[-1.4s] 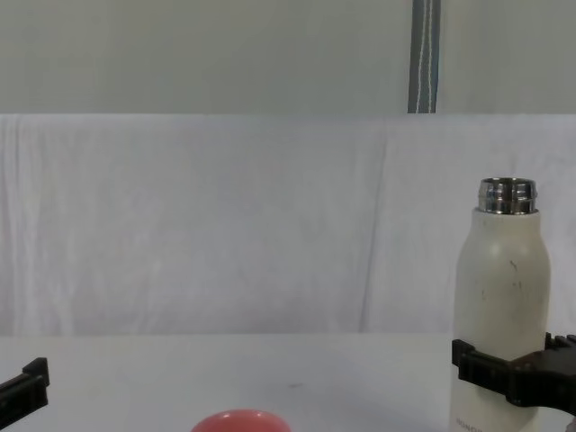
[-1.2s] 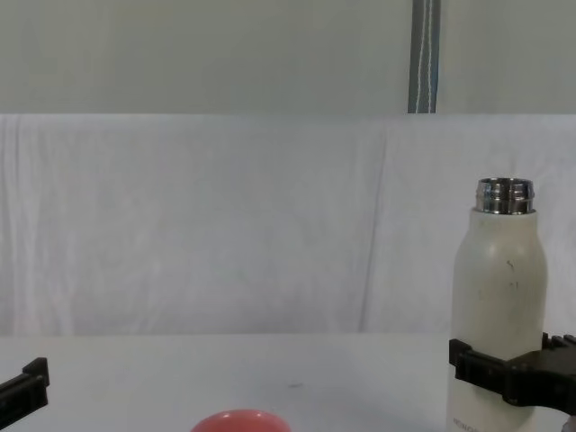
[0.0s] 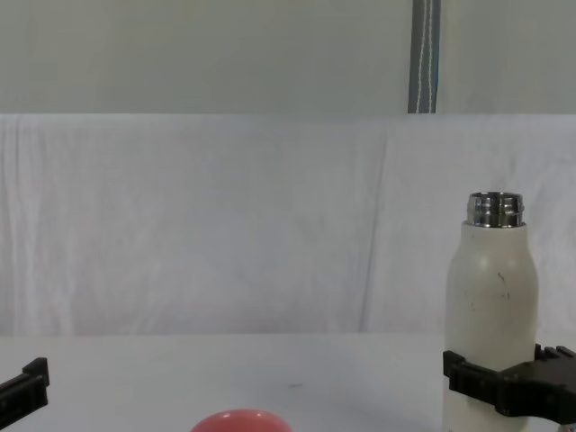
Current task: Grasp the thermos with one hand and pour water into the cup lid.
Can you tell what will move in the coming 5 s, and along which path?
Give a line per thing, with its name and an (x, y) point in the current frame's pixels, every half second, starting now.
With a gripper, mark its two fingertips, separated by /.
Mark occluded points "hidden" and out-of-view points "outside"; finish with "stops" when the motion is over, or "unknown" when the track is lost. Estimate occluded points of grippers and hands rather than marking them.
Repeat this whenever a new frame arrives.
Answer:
robot's right gripper: (444, 352)/(514, 345) (443, 356)/(512, 349) (443, 356)/(512, 349) (443, 356)/(512, 349) (442, 356)/(514, 348) (442, 356)/(514, 348) (445, 357)/(518, 350) (456, 372)/(528, 364) (483, 397)/(555, 391) (527, 400)/outside (545, 390)/outside

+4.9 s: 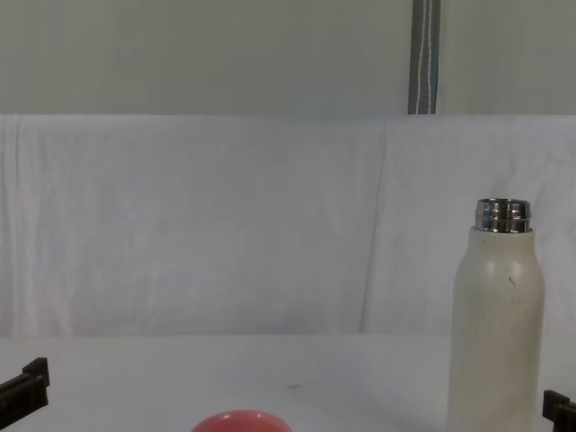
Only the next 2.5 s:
robot's right gripper: (545, 394)/outside (547, 373)/outside (509, 384)/outside (500, 385)/outside stops

